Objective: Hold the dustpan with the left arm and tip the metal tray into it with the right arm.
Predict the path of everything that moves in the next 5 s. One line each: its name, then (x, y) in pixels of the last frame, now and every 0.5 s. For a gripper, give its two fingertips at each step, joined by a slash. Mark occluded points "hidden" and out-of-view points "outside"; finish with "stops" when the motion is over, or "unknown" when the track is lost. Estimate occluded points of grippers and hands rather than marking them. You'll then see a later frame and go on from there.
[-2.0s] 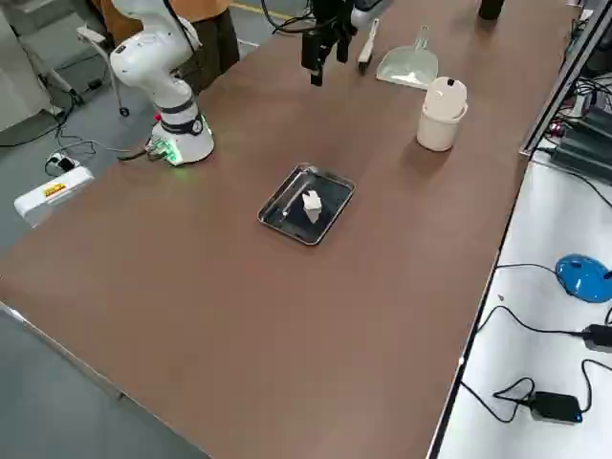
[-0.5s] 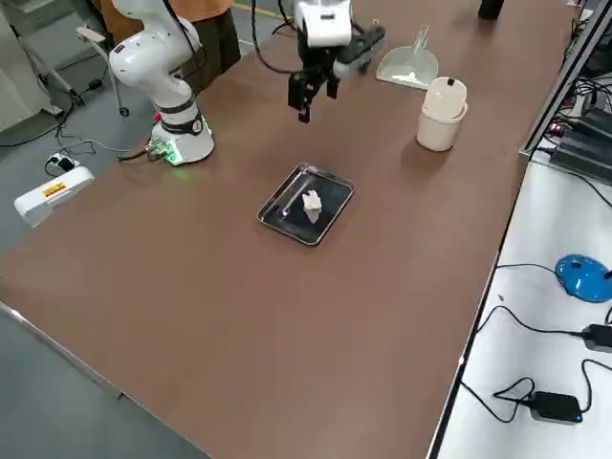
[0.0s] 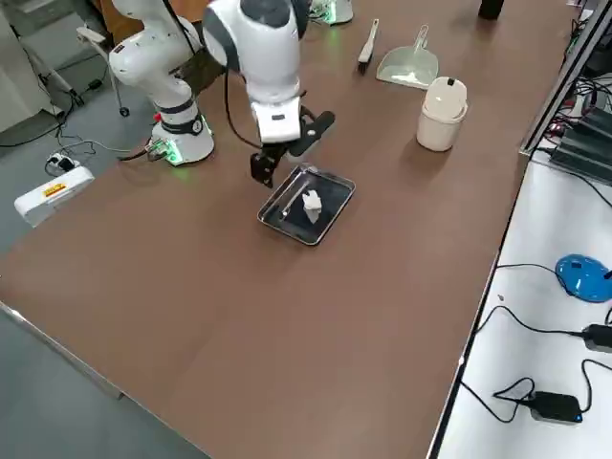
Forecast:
metal tray: (306, 204) (306, 204) (306, 204) (306, 204) (306, 204) (306, 204) (309, 202) (313, 199) (318, 197) (329, 174) (343, 147)
crumpled white paper: (312, 202) (312, 202) (312, 202) (312, 202) (312, 202) (312, 202) (314, 199) (318, 195) (322, 190) hidden hidden
pale green dustpan: (409, 63) (409, 63) (409, 63) (409, 63) (409, 63) (409, 63) (410, 62) (412, 61) (414, 60) (405, 70) (394, 82)
robot's left gripper: outside (431, 9)/(451, 9) (415, 26)/(434, 27) (412, 28)/(430, 30) (413, 30)/(429, 33) (414, 32)/(428, 34) (417, 34)/(427, 36) (422, 34)/(429, 35) (427, 29)/(435, 30) (414, 26)/(422, 27) (401, 35)/(409, 37)
robot's right gripper: (270, 184)/(294, 159) (263, 210)/(283, 184) (268, 231)/(285, 204) (274, 245)/(290, 219) (279, 246)/(293, 225) (286, 242)/(292, 232) (290, 238)/(291, 236) (292, 237)/(292, 235) (302, 225)/(303, 224) (313, 211)/(314, 209) (325, 171)/(326, 170)

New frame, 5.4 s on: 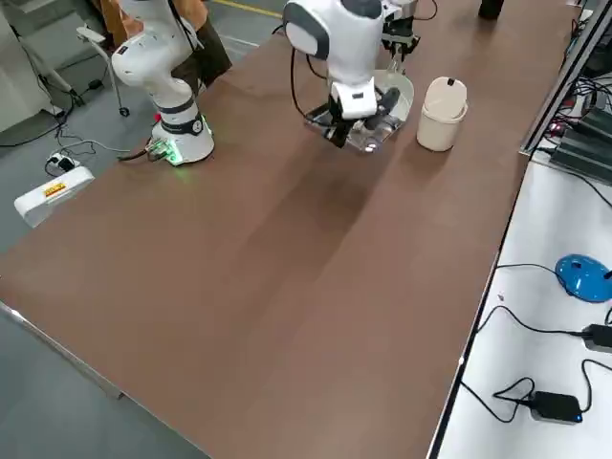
metal tray: (354, 125) (359, 106) (364, 87) (361, 77) (358, 72) (360, 69) (361, 67) (363, 66) (366, 70) (366, 73) (362, 75)
crumpled white paper: hidden hidden (386, 85) hidden hidden hidden hidden (361, 104) (359, 104) (359, 102) (362, 97)
pale green dustpan: (384, 93) (379, 99) (373, 105) (371, 107) (371, 107) (371, 107) (372, 107) (372, 107) (372, 108) (374, 106) (378, 101)
robot's left gripper: (393, 55)/(401, 57) (387, 64)/(395, 65) stops
robot's right gripper: (339, 145)/(340, 143) (353, 109)/(354, 108) (355, 90)/(356, 90) (352, 78)/(353, 78) (353, 56)/(354, 56) (354, 52)/(354, 53) (359, 44)/(359, 44) (359, 41)/(359, 41) (363, 45)/(363, 46) (376, 53)/(376, 53) (365, 59)/(366, 58)

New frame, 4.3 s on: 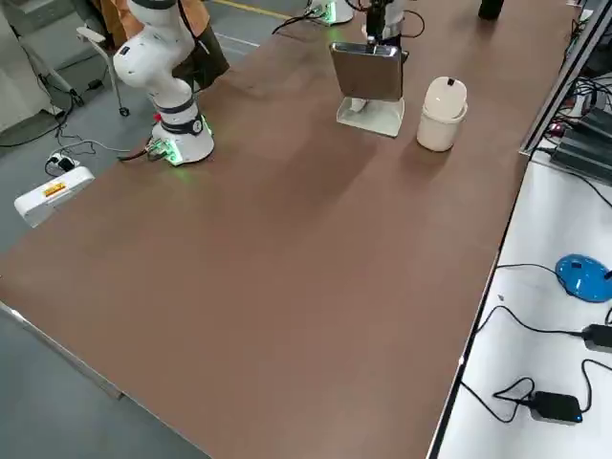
metal tray: (367, 72) (363, 74) (360, 77) (332, 129) (315, 162) (305, 182) (303, 186) (301, 191) (300, 194) stops
crumpled white paper: (358, 103) (361, 99) (363, 95) (369, 65) (394, 42) (432, 22) (444, 32) (455, 42) (463, 51) (459, 56) (455, 61)
pale green dustpan: (372, 108) (376, 103) (381, 98) (387, 67) (415, 39) (456, 14) (470, 20) (484, 25) (494, 30) (490, 31) (486, 32)
robot's left gripper: (384, 69)/(392, 70) (385, 69)/(393, 70) (391, 58)/(399, 58) (393, 30)/(402, 31) outside outside outside outside outside outside outside
robot's right gripper: (369, 51)/(370, 52) (373, 53)/(374, 52) (348, 81)/(349, 81) (312, 150)/(313, 148) (281, 194)/(282, 193) (279, 209)/(280, 208) (279, 217)/(280, 216) (279, 221)/(280, 219) (281, 222)/(282, 221) (283, 222)/(285, 220) (285, 225)/(290, 217)

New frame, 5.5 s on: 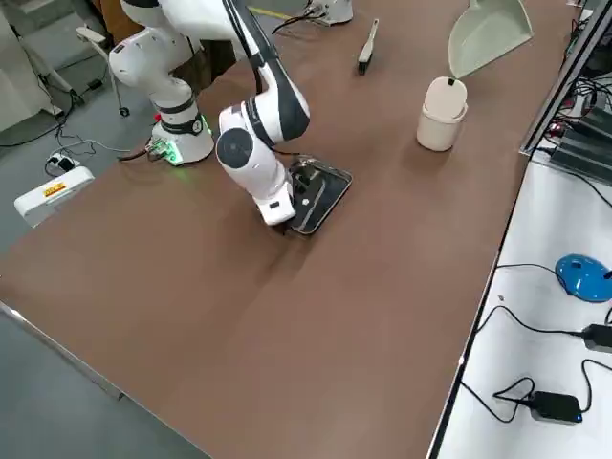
pale green dustpan: (489, 33) (477, 29) (466, 25) (454, 26) (442, 35) (430, 45) (418, 57) (410, 66) stops
robot's left gripper: outside outside outside outside outside (438, 16)/(446, 17) (424, 29)/(431, 30) (423, 37)/(430, 38) (421, 35)/(431, 36) (422, 20)/(440, 20) outside
robot's right gripper: (293, 226)/(308, 197) (296, 188)/(316, 158) (311, 126)/(333, 100) (315, 85)/(337, 64) (317, 75)/(338, 54) (314, 73)/(336, 52) stops

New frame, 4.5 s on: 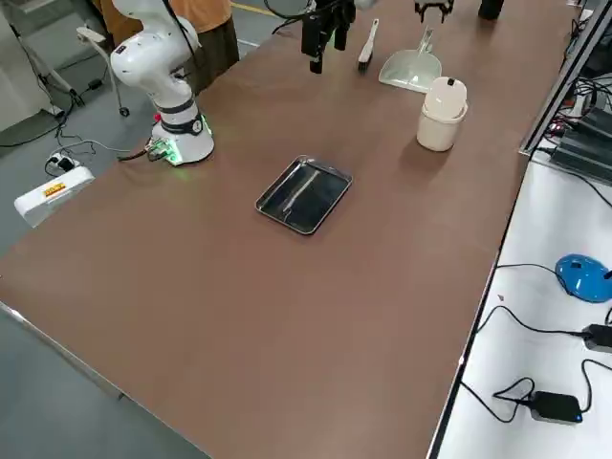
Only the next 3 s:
robot's left gripper: (422, 20)/(440, 20) outside outside outside outside outside outside

